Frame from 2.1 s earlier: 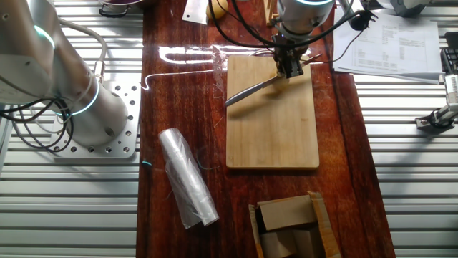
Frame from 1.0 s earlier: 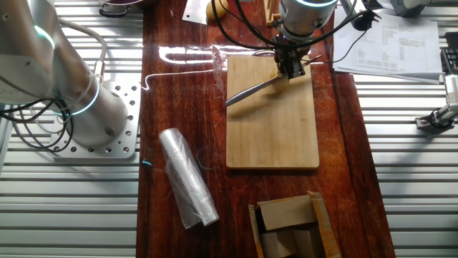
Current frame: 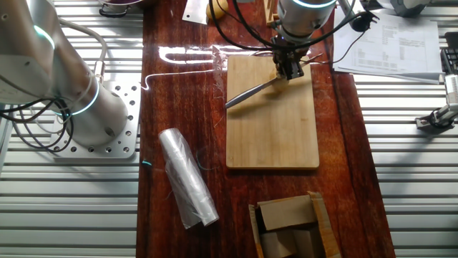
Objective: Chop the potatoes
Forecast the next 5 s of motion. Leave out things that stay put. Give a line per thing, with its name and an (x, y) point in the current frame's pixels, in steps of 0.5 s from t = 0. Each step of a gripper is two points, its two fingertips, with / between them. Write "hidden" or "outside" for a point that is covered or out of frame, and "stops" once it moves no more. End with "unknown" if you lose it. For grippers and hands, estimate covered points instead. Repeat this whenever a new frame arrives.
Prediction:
gripper: (280, 78)/(280, 78) (279, 77)/(279, 77) (279, 78)/(279, 78) (278, 78)/(278, 78) (278, 79)/(278, 79) (276, 78)/(276, 78) (274, 78)/(274, 78) (272, 77)/(272, 77) (269, 75)/(269, 75) (273, 70)/(273, 70) (274, 69)/(274, 69)

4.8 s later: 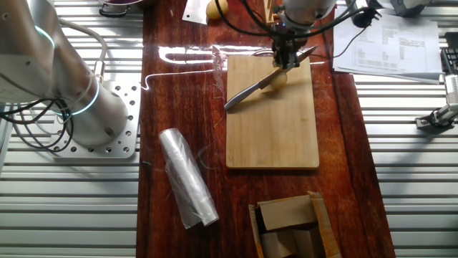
gripper: (276, 67)/(276, 67) (274, 74)/(274, 74) (273, 74)/(273, 74) (273, 74)/(273, 74) (274, 75)/(274, 75) (276, 78)/(276, 78) stops

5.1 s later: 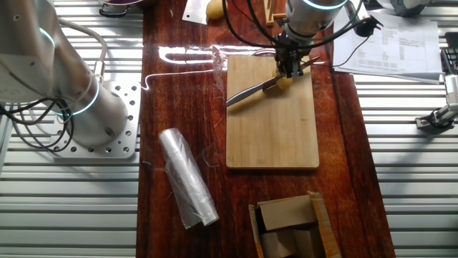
gripper: (279, 76)/(279, 76) (279, 78)/(279, 78) (275, 82)/(275, 82) (273, 79)/(277, 89) (268, 80)/(273, 92) (270, 81)/(273, 89) (273, 85)/(273, 85) stops

